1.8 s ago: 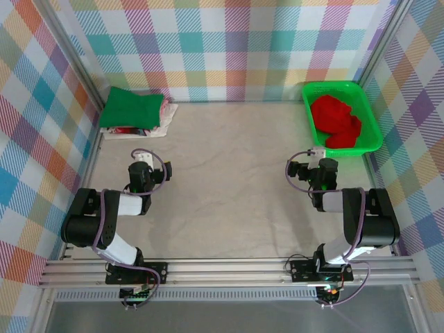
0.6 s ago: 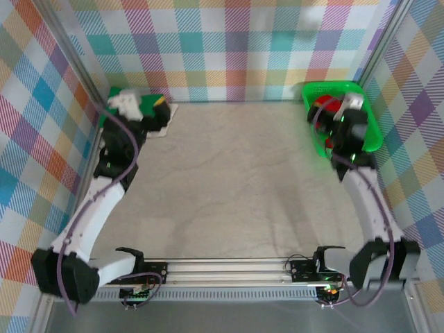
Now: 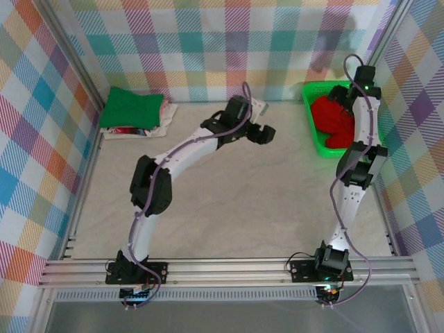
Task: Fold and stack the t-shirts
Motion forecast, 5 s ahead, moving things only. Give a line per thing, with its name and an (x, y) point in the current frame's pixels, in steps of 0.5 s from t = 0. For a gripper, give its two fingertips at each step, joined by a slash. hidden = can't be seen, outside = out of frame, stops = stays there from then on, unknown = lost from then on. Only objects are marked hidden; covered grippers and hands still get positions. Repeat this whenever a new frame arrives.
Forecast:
red t-shirt: (336, 122) (335, 120) (339, 92) (271, 114) (251, 134) (248, 149) (245, 164) (242, 168) (240, 170) (239, 171) (230, 173)
robot's left gripper: (255, 122)/(272, 132) (257, 141)/(274, 150) (248, 116)/(267, 126) (211, 117)/(233, 132) (188, 164)/(208, 173) (195, 187)/(211, 194) (202, 186)/(202, 186) (186, 170)/(186, 170) (181, 171)/(181, 171) (177, 171)/(177, 171) (159, 155)/(159, 155)
robot's right gripper: (334, 98)/(352, 110) (332, 118)/(335, 120) (342, 88)/(343, 89) (292, 68)/(294, 68) (255, 138)/(264, 140) (255, 150)/(265, 153) (254, 155)/(254, 155) (254, 145)/(258, 147) (250, 153)/(261, 157) (256, 159)/(257, 159) (269, 145)/(269, 145)

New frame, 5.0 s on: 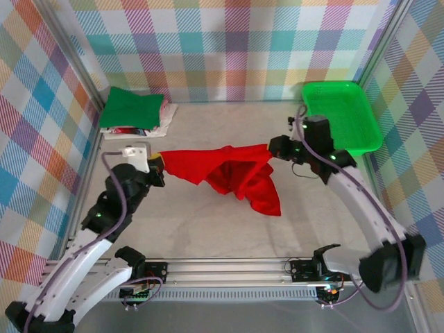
red t-shirt: (230, 173) (287, 184) (291, 195) (289, 191) (263, 184) (239, 175) (226, 180) (233, 199) (216, 190) (203, 185) (196, 181)
robot's left gripper: (158, 155)/(158, 155) (129, 136)/(129, 136) (205, 186)/(218, 193) (244, 177)/(254, 184) (224, 172)/(224, 172) (185, 139)/(186, 139) (196, 134)/(196, 134) (187, 145)/(188, 146) (159, 133)/(159, 133) (149, 131)/(150, 131) (140, 135)/(140, 135)
robot's right gripper: (269, 145)/(269, 145) (308, 135)/(309, 135) (271, 149)/(271, 149) (295, 145)/(295, 145) (286, 147)/(286, 147) (274, 150)/(278, 150) (252, 139)/(264, 141) (251, 167)/(262, 168) (230, 207)/(242, 196) (221, 239)/(229, 219) (235, 214)/(235, 213)

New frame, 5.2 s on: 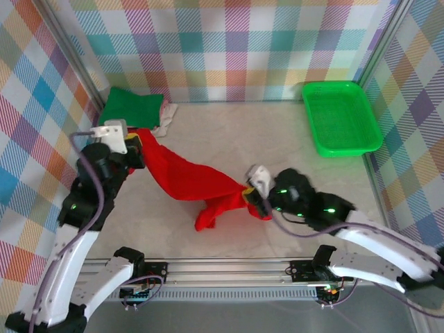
red t-shirt: (194, 180) (218, 177) (234, 163) (236, 165) (236, 165) (236, 165) (235, 165) (231, 167) (229, 171) (215, 172) (215, 184)
robot's left gripper: (134, 135)/(134, 135) (106, 122)/(107, 122) (143, 113)/(157, 113) (149, 145)/(166, 144) (149, 161)/(163, 159) (162, 155)/(163, 155) (154, 157)/(155, 157) (145, 157)/(145, 157) (136, 155)/(136, 155) (118, 146)/(118, 146) (86, 113)/(86, 113)
robot's right gripper: (243, 191)/(243, 191) (286, 151)/(286, 151) (266, 113)/(282, 112) (232, 170)/(248, 163) (216, 219)/(229, 207) (224, 210)/(226, 208) (233, 189)/(233, 189) (219, 205)/(227, 197) (221, 211)/(226, 206) (238, 189)/(238, 189) (273, 145)/(273, 144)

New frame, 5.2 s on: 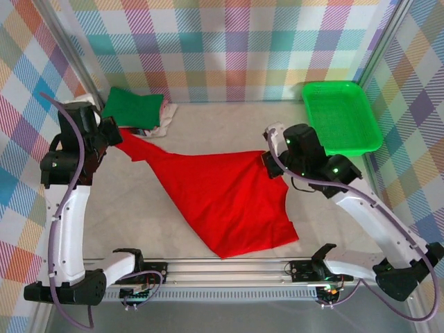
red t-shirt: (222, 195) (191, 162) (197, 150) (229, 153) (230, 160) (230, 160) (231, 158) (234, 155) (237, 148) stops
robot's left gripper: (105, 124)/(106, 124) (38, 110)/(38, 110) (80, 53)/(80, 53) (161, 84)/(169, 83) (146, 112)/(166, 109) (175, 193)/(192, 195) (183, 209)/(188, 210) (187, 156)/(187, 156) (177, 145)/(188, 143) (163, 168)/(173, 163) (174, 164)/(175, 163)
robot's right gripper: (265, 154)/(265, 154) (294, 143)/(294, 143) (296, 97)/(296, 97) (271, 84)/(284, 84) (263, 115)/(277, 114) (270, 174)/(283, 176) (267, 171)/(279, 173) (270, 171)/(283, 174) (270, 166)/(282, 168) stops

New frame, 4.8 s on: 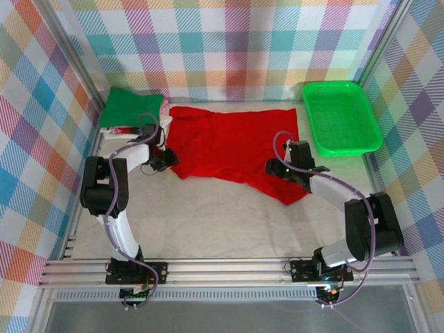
red t-shirt: (237, 148) (238, 148) (236, 150) (233, 153) (232, 157) (229, 153) (231, 165) (232, 172) (233, 177) (232, 177) (229, 174)
robot's left gripper: (171, 166)/(176, 163) (172, 162)/(173, 162) (165, 159)/(165, 159) (157, 173)/(158, 173) (156, 202)/(156, 202) (140, 179)/(140, 179) (138, 182)/(138, 182) (136, 175)/(141, 170) (180, 142)/(183, 141) (189, 137)/(190, 137) (183, 128)/(183, 128)
robot's right gripper: (268, 166)/(280, 168) (271, 166)/(283, 169) (286, 171)/(299, 178) (292, 187)/(305, 196) (290, 193)/(293, 195) (303, 179)/(303, 179) (307, 192)/(307, 192) (300, 177)/(311, 181) (278, 149)/(280, 149) (276, 140)/(276, 140) (264, 126)/(264, 126)

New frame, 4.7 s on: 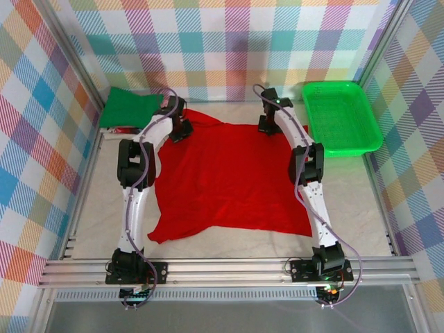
red t-shirt: (231, 176) (228, 173) (226, 170) (223, 167) (225, 164) (230, 159) stops
robot's left gripper: (186, 136)/(186, 136) (183, 123)/(183, 123) (168, 130)/(171, 129) (177, 170)/(178, 170) (160, 150)/(160, 150) (161, 200)/(166, 198) (166, 234)/(174, 230) (172, 236)/(177, 233) (173, 220)/(173, 220) (165, 209)/(165, 208) (157, 207)/(157, 207)
robot's right gripper: (269, 132)/(269, 132) (261, 119)/(261, 119) (269, 115)/(269, 115) (288, 168)/(288, 168) (283, 148)/(283, 148) (278, 136)/(278, 136) (268, 127)/(273, 129) (266, 142)/(273, 144) (285, 161)/(292, 164) (317, 179)/(324, 186) (311, 182)/(316, 189)

